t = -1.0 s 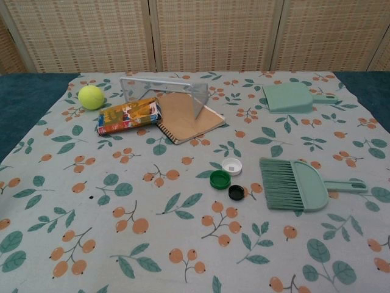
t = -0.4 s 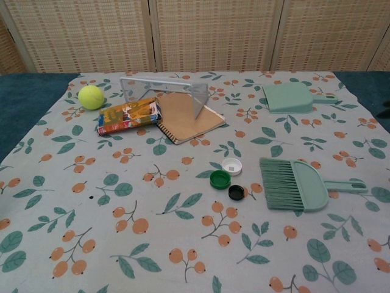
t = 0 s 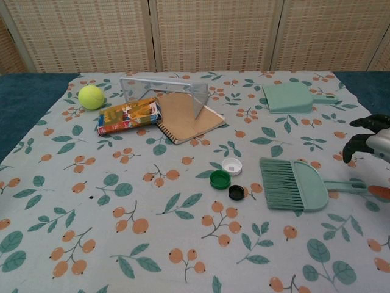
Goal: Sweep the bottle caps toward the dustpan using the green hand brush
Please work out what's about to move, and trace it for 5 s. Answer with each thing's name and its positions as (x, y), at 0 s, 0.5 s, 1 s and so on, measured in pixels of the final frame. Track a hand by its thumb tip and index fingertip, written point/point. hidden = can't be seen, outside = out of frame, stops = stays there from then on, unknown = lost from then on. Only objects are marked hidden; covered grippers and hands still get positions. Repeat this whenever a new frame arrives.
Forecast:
green hand brush: (303, 185) (304, 185) (302, 181) (299, 160) (265, 162) (225, 183) (214, 181) (239, 164) (264, 151) (289, 137) (327, 128)
white bottle cap: (232, 166) (232, 166) (232, 166) (232, 166) hidden (232, 166) (232, 166) hidden hidden hidden (296, 127)
five-fingered robot hand: (369, 189)/(347, 161) (349, 193)/(338, 176) (343, 190)/(335, 175) (346, 167)/(336, 151) (319, 148)/(305, 135) (270, 153)/(254, 143) (247, 151)/(232, 142) (271, 140)/(255, 131) (297, 128)/(281, 119) (321, 118)/(305, 109) (360, 109)/(345, 101)

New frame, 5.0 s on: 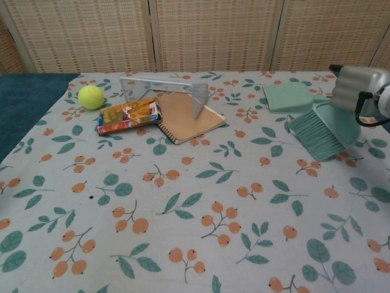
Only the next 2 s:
green hand brush: (327, 128) (364, 123) (354, 109) (306, 168) (284, 195)
white bottle cap: (296, 127) (328, 126) stops
five-fingered robot hand: (360, 109)/(345, 101) (389, 102)/(384, 93) (389, 98)/(389, 89) (346, 172)/(335, 157) (356, 193)/(329, 157)

